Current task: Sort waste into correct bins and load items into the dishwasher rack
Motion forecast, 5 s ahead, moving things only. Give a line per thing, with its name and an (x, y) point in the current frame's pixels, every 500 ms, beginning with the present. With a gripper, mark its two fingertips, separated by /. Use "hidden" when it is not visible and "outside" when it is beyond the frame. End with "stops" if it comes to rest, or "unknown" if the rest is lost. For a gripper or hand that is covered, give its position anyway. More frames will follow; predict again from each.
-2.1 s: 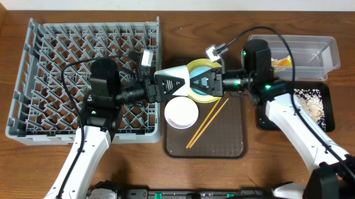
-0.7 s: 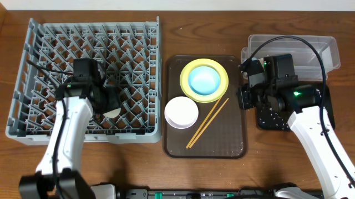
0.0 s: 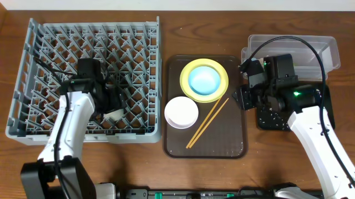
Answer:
pale pink bowl: (181, 112) (181, 112) (181, 112) (181, 112) (181, 112) (181, 112) (181, 112) (180, 99) (143, 73) (131, 53) (129, 35)
robot's left gripper: (99, 111)/(121, 104) (95, 106)/(119, 98) (115, 100)/(139, 95) (152, 101)/(177, 109) (176, 100)/(199, 111) (188, 112)/(203, 120) (195, 120)/(197, 122) (198, 114)/(198, 114) (158, 63)/(159, 63) (133, 45)/(133, 45) (132, 33)/(132, 33)
robot's right gripper: (232, 94)/(241, 92) (229, 95)/(244, 92) (229, 95)/(244, 91) (237, 96)/(254, 93) (266, 97)/(284, 99) stops

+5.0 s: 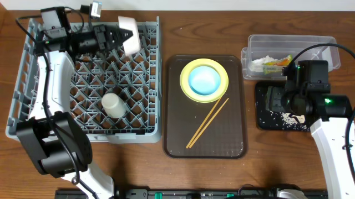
pale pink bowl: (129, 35) (134, 38) (138, 40) (133, 41) (128, 47) (129, 53) hidden hidden (129, 53) stops
robot's left gripper: (132, 33)/(132, 33) (139, 29)/(139, 29) (139, 35)/(139, 35) (133, 36)/(133, 36) (123, 45)/(125, 40) (120, 57)/(126, 44) (98, 53)/(113, 42) (130, 58)/(155, 54) (193, 71)/(216, 83) (204, 85)/(220, 96) (211, 91)/(211, 92)
robot's right gripper: (267, 98)/(286, 100) (267, 97)/(286, 100) (267, 97)/(286, 100) (267, 98)/(286, 101) (267, 98)/(286, 101) (267, 99)/(286, 102) (267, 99)/(286, 102) (265, 99)/(288, 102) (265, 105)/(289, 109) stops

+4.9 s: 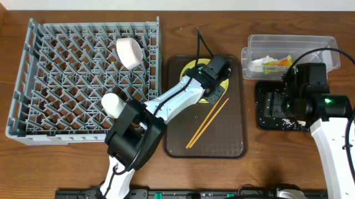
light blue bowl: hidden hidden hidden (149, 70) (142, 76) (136, 77) (132, 77) (130, 79) (129, 83) stops
robot's left gripper: (210, 91)/(212, 92) (208, 90)/(209, 90) (177, 71)/(178, 72) (144, 63)/(144, 62) (137, 68)/(137, 68) (131, 68)/(131, 67) (129, 68)/(129, 68) (115, 79)/(119, 74) (106, 84)/(119, 72) (111, 69)/(135, 66) (164, 97)/(186, 107)

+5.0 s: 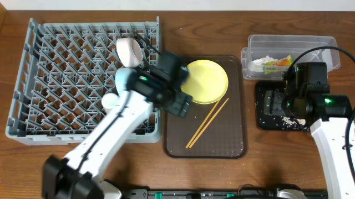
wooden chopstick: (204, 123) (204, 123) (204, 123) (202, 122) (200, 123) (198, 126) (194, 124) (170, 89) (156, 76) (151, 82) (149, 85)
robot's left gripper: (164, 97)/(186, 107) (189, 114)/(208, 128) (187, 112)/(204, 125) (185, 114)/(202, 126) (192, 121)/(200, 127) (197, 131)/(198, 131) (192, 127)/(192, 128) (173, 103)/(174, 103) (151, 83)/(152, 83) (143, 82)/(154, 83) (163, 84)/(173, 86)

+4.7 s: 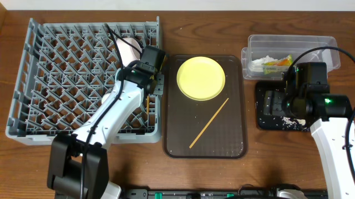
wooden chopstick: (209, 123) (209, 123) (209, 123) (210, 125) (211, 127) (212, 127) (212, 127) (211, 127) (209, 129) (196, 116) (168, 79)
robot's left gripper: (144, 82)/(154, 83) (184, 94)/(193, 98) (206, 121)/(214, 126) (205, 125)/(211, 129) (203, 131)/(203, 131) (180, 94)/(182, 95) (195, 112)/(203, 117) (206, 127)/(213, 133) (208, 128)/(210, 129) (208, 125)/(209, 126) (165, 80)/(165, 81)

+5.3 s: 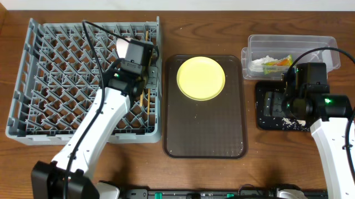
yellow plate: (201, 78) (201, 78) (201, 78) (201, 78) (199, 79) (190, 78) (190, 66) (177, 57) (156, 59) (153, 67) (153, 72)
wooden chopstick: (144, 69) (150, 83) stops
robot's left gripper: (144, 72)/(144, 72) (147, 77)/(154, 78) (155, 72)/(169, 76) (196, 82)/(209, 90) (202, 92)/(213, 101) (207, 100)/(208, 100) (223, 99)/(224, 99) (191, 61)/(192, 61) (160, 52)/(161, 52) (158, 60)/(161, 58) (149, 63)/(160, 57)
robot's right gripper: (265, 105)/(290, 109) (265, 105)/(290, 109) (265, 104)/(290, 108) (265, 104)/(290, 108) (265, 105)/(290, 109) (265, 105)/(290, 109) (265, 105)/(290, 109) (265, 105)/(290, 109) (265, 105)/(290, 109) (265, 105)/(290, 109) (264, 95)/(290, 99)

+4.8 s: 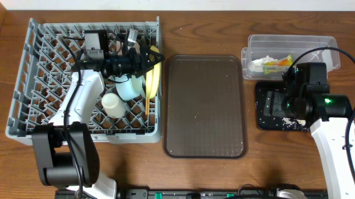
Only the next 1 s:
robot's left gripper: (156, 63)/(164, 57) (122, 69)/(141, 63) (97, 114)/(121, 107)
robot's right gripper: (265, 104)/(290, 108) (260, 75)/(283, 78) (257, 101)/(277, 105)

